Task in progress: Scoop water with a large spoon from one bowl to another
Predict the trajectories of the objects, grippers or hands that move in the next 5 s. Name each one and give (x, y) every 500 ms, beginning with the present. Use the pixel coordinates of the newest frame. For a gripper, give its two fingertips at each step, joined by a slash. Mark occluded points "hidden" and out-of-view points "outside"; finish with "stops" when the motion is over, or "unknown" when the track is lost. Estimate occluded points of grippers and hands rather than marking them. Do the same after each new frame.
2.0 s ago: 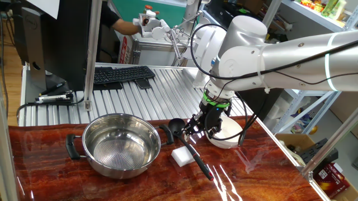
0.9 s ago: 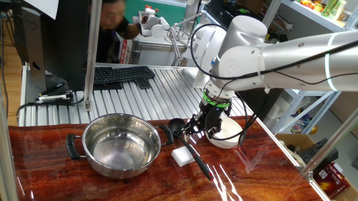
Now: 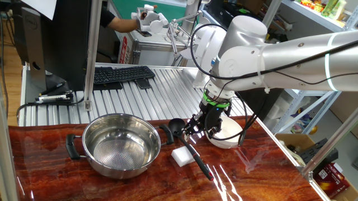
gripper: (186, 141)/(208, 139) (186, 142)/(208, 139) (190, 144)/(201, 141) (195, 144)/(196, 144) (196, 144)/(196, 144) (197, 144)/(198, 144) (195, 148)/(201, 146) (190, 151)/(205, 146) (190, 153)/(206, 148) (190, 156)/(205, 151) (191, 160)/(205, 155)

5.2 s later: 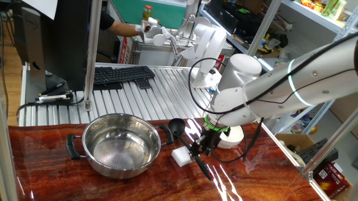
gripper: (191, 160)/(206, 155) (193, 162)/(204, 158) (193, 163)/(204, 159) (192, 164)/(203, 161) (192, 164)/(203, 161) (192, 165)/(203, 161) (193, 165)/(202, 162) (194, 165)/(200, 163) (195, 165)/(199, 163) (195, 164)/(199, 163) (195, 160)/(199, 159)

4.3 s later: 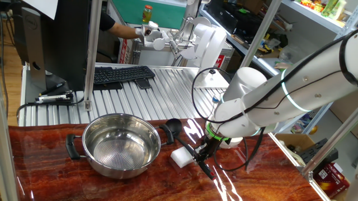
black ladle: (187, 147) (187, 143) (187, 139) (187, 135) (186, 132) (185, 130) (182, 133) (179, 138) (175, 142) stops
gripper: (195, 164)/(199, 163) (195, 162)/(199, 160) (196, 157)/(199, 156) (197, 152)/(200, 151) (196, 147)/(200, 146) (194, 144)/(198, 143) (190, 145)/(195, 144) (185, 149)/(190, 148) (183, 153)/(189, 152) stops

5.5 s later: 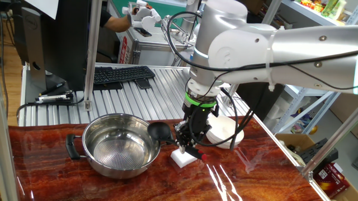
black ladle: (173, 142) (172, 142) (172, 142) (171, 143) (171, 143) (171, 142) (171, 143) (171, 144) (171, 144) (169, 143) (165, 143)
gripper: (182, 153)/(187, 152) (182, 153)/(187, 152) (182, 153)/(187, 152) (182, 153)/(187, 151) (182, 152)/(186, 151) (181, 152)/(186, 150) (182, 153)/(187, 151) (182, 153)/(187, 151) (180, 152)/(185, 150) (181, 153)/(186, 151) (175, 148)/(180, 147)

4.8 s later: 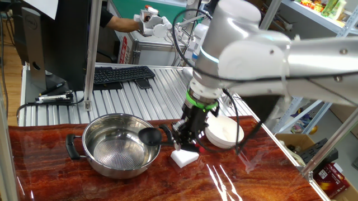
black ladle: (166, 143) (163, 143) (159, 146) (154, 149) (152, 150) (149, 151) (146, 152) (143, 153) (143, 153) (142, 154) (141, 155)
gripper: (177, 150)/(182, 148) (171, 148)/(176, 147) (165, 149)/(170, 148) (158, 149)/(164, 148) (157, 151)/(163, 150) (153, 153)/(160, 152) (148, 154)/(154, 153) (146, 154)/(153, 152) (146, 154)/(153, 153) (144, 157)/(151, 155) (143, 158)/(149, 156)

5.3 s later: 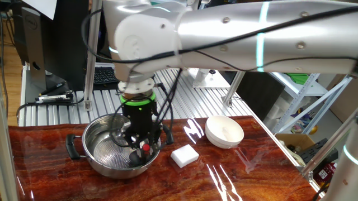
gripper: (141, 156)/(147, 155) (138, 154)/(145, 153) (136, 152)/(142, 151) (136, 155)/(142, 153) (135, 156)/(141, 155) (134, 156)/(140, 156) (134, 156)/(140, 157) (136, 153)/(142, 154) (138, 151)/(144, 152) (139, 150)/(146, 151) (142, 148)/(148, 149)

